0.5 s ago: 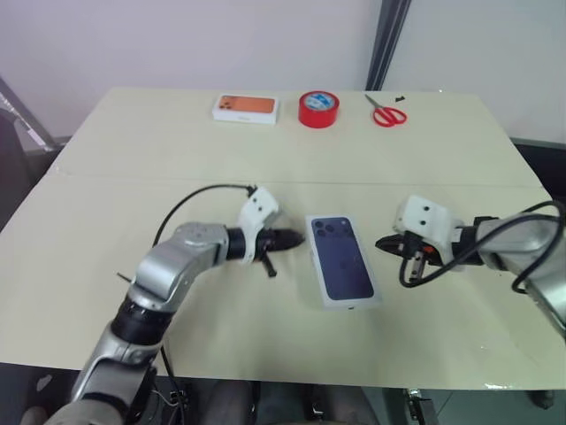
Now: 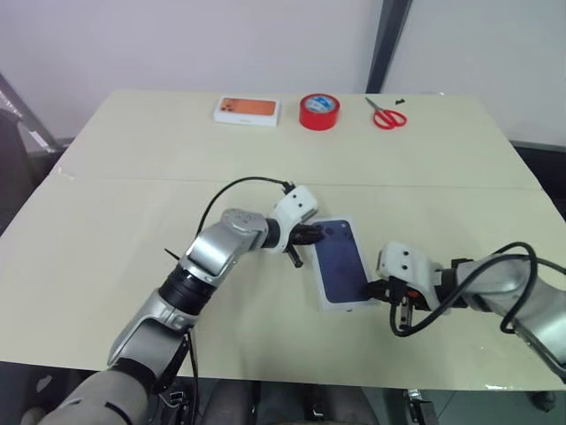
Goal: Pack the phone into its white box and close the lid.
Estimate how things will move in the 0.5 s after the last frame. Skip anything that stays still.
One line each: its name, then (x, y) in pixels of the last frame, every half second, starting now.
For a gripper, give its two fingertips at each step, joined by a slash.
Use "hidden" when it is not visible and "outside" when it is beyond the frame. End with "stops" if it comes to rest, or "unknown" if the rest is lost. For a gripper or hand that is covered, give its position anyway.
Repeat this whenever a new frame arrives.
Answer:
left gripper: (324, 236)/(322, 228) (251, 207)/(249, 203)
right gripper: (363, 292)/(363, 288) (378, 202)/(378, 199)

